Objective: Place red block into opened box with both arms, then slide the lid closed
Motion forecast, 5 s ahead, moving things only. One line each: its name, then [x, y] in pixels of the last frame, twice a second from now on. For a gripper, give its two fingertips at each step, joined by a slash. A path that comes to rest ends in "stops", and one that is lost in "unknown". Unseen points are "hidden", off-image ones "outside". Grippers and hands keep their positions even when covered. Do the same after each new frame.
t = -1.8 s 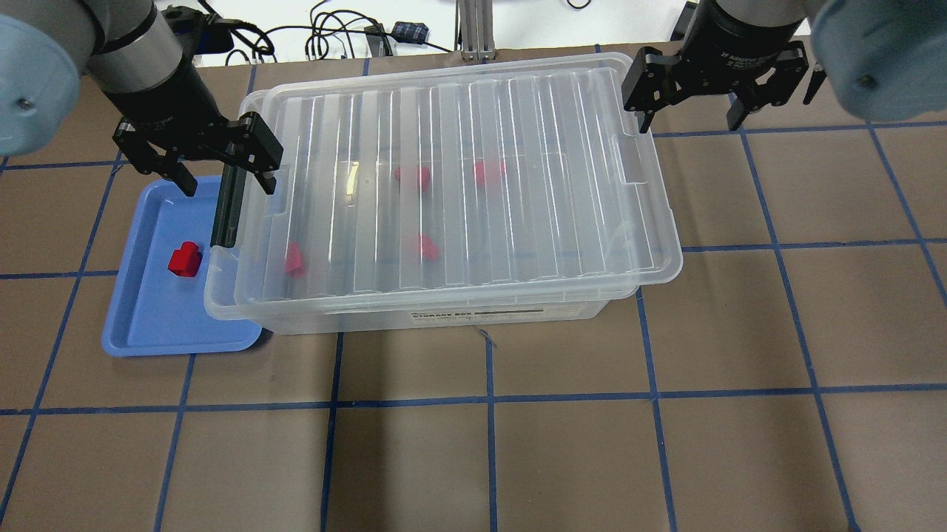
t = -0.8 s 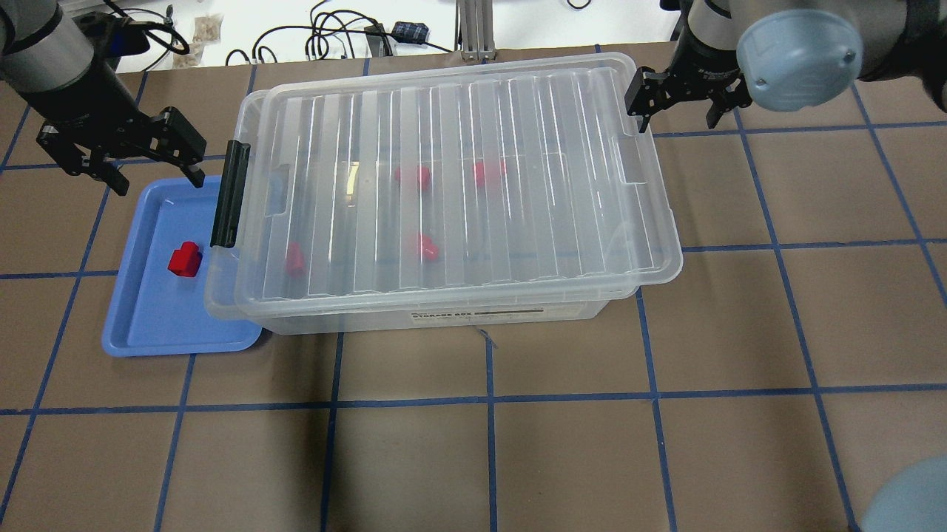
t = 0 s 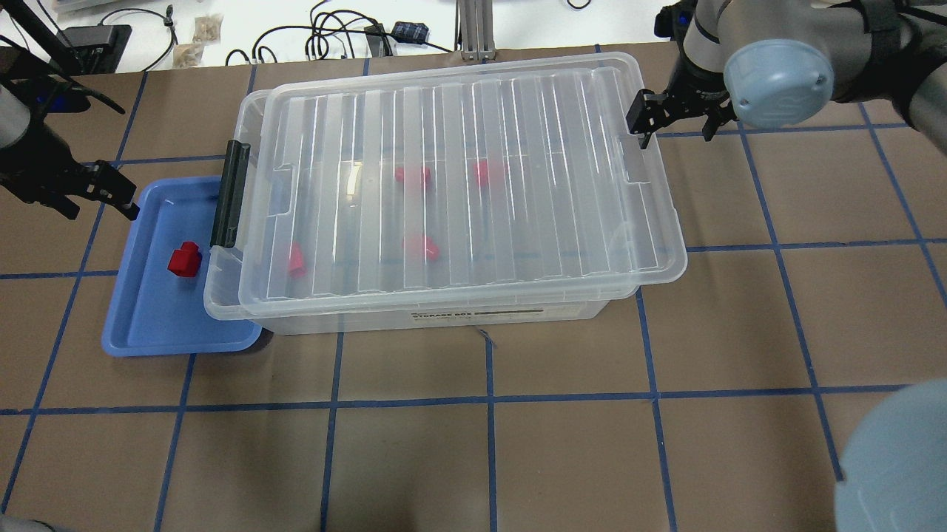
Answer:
clear plastic lid: [456, 177] [500, 175] [551, 172] [573, 171] [584, 170] stops
red block: [185, 260] [185, 260] [185, 260] [185, 260] [184, 257] [176, 211] [171, 156] [202, 151] [254, 174] [303, 199] [314, 215]
robot's left gripper: [78, 214]/[135, 214] [116, 248]/[165, 248] [147, 268]/[192, 267] [164, 274]/[199, 273] [177, 269]/[190, 269] [173, 223]/[186, 224] [151, 165]/[167, 164] [229, 147]/[246, 146] [281, 185]/[297, 184] [304, 213]/[318, 212] [316, 228]/[330, 227]
robot's right gripper: [644, 144]/[703, 137] [678, 140]/[738, 135] [730, 138]/[790, 134] [759, 138]/[820, 134] [763, 134]/[825, 130] [781, 99]/[851, 96] [797, 90]/[881, 91] [710, 99]/[795, 103] [659, 101]/[742, 108] stops

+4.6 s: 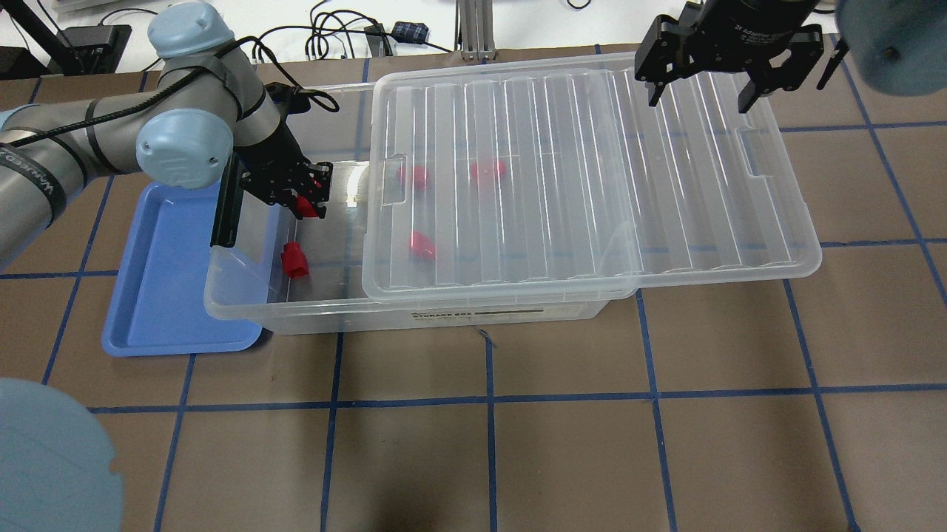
red block: [306, 204] [315, 216] [323, 227] [329, 234] stops
robot's left gripper: [306, 216]/[320, 215] [317, 229]/[331, 228] [322, 241]/[335, 240] [322, 247]/[338, 246] [314, 238]/[340, 236] [283, 198]/[331, 194] [224, 140]/[287, 135] [195, 150]/[265, 145] [197, 165]/[266, 161] stops
robot's right gripper: [655, 101]/[737, 108] [655, 100]/[737, 106] [655, 100]/[737, 106] [655, 100]/[736, 106] [654, 101]/[736, 107] [655, 101]/[737, 107] [655, 102]/[737, 108] [734, 104]/[814, 101] [832, 137]/[905, 133] [807, 168]/[870, 166] [774, 170]/[835, 168]

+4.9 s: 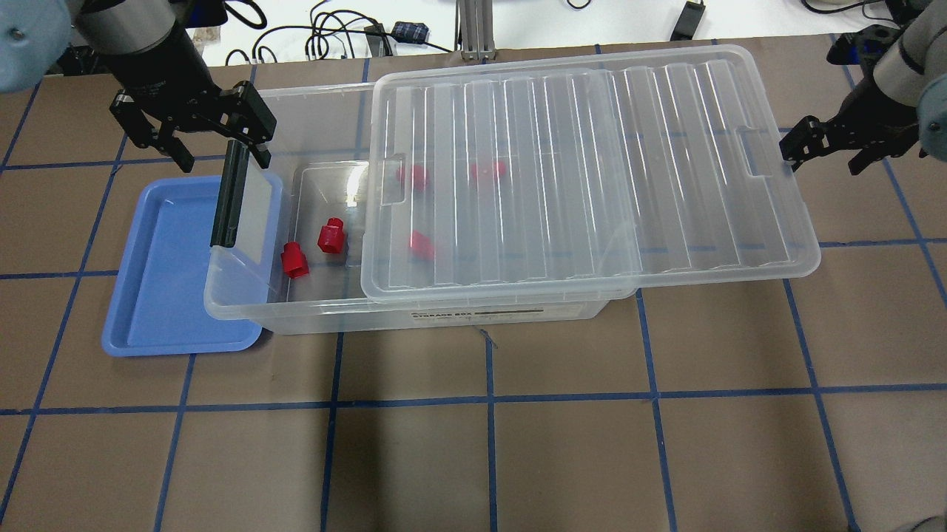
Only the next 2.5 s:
clear plastic lid: [584, 170] [534, 173] [484, 176] [450, 177] stops
robot's right gripper: [788, 171]/[850, 170] [737, 168]/[796, 165] [690, 167]/[749, 166] [657, 167]/[717, 167] [660, 153]/[721, 153] [696, 109]/[769, 107]

